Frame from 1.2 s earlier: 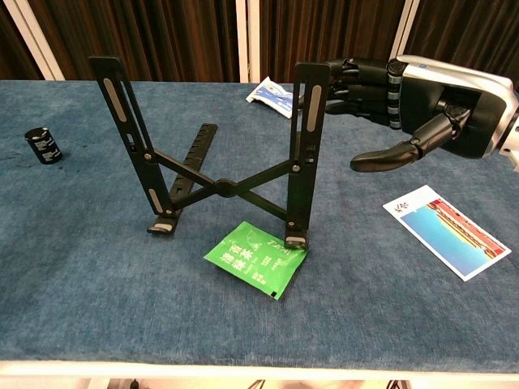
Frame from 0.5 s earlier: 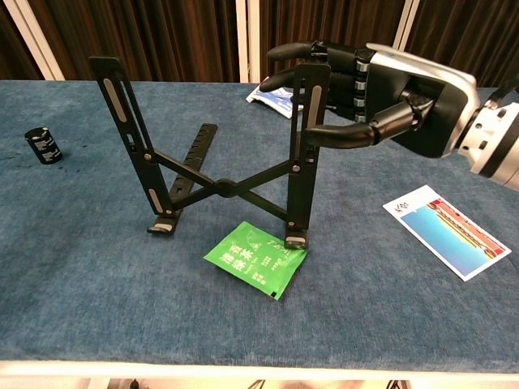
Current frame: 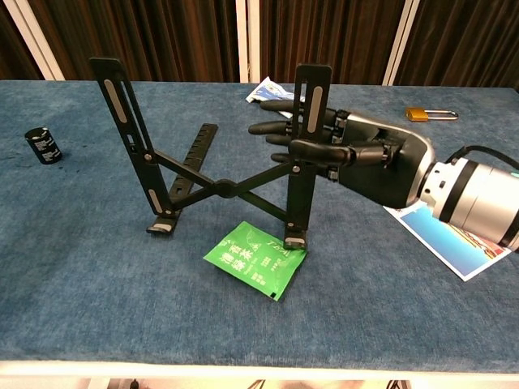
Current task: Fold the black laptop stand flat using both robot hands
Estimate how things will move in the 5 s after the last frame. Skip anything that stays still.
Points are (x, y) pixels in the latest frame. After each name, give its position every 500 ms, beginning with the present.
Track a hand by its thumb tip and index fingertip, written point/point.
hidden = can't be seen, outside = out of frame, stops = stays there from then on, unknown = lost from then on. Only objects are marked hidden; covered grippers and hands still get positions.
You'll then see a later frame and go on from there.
black laptop stand: (221, 166) (220, 166) (220, 166) (229, 171) (239, 176) (239, 181) (239, 181) (239, 181) (239, 181) (239, 180) (244, 173)
green tea packet: (257, 259) (255, 259) (255, 259) (255, 259) (255, 259) (255, 259) (255, 259) (255, 259) (255, 259) (254, 259) (249, 267)
left robot hand: outside outside outside outside outside (98, 162)/(142, 77) (165, 153)/(204, 88) (170, 151)/(202, 93) (177, 152)/(206, 96) (182, 151)/(212, 101) (191, 153)/(228, 108)
right robot hand: (289, 147)/(260, 105) (294, 159)/(264, 130) (281, 164)/(260, 112) (307, 111)/(311, 56) (343, 59)/(361, 8) (362, 90)/(351, 41) (340, 185)/(343, 156) (329, 194)/(341, 170) (317, 197)/(326, 176) (309, 200)/(315, 180) (300, 200)/(304, 180)

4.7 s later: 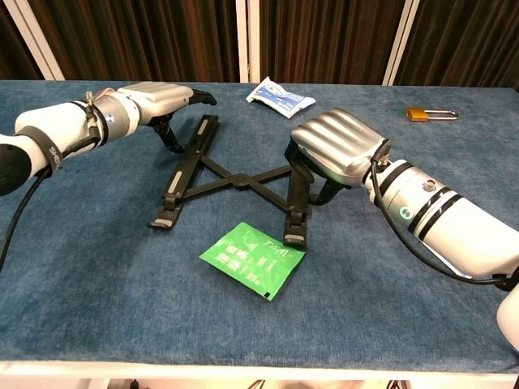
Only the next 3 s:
black laptop stand: (239, 180) (246, 171) (247, 175) (248, 181) stops
green tea packet: (253, 259) (246, 271) (242, 279) (246, 284) stops
left robot hand: (183, 151)/(216, 103) (196, 156)/(236, 112) (205, 163)/(244, 114) (185, 148)/(213, 82) (135, 138)/(158, 67) (108, 135)/(129, 60) (89, 130)/(111, 54)
right robot hand: (308, 200)/(312, 181) (294, 200)/(298, 179) (278, 200)/(281, 173) (272, 201)/(260, 165) (271, 212)/(212, 167) (268, 219)/(196, 174) (267, 204)/(197, 155)

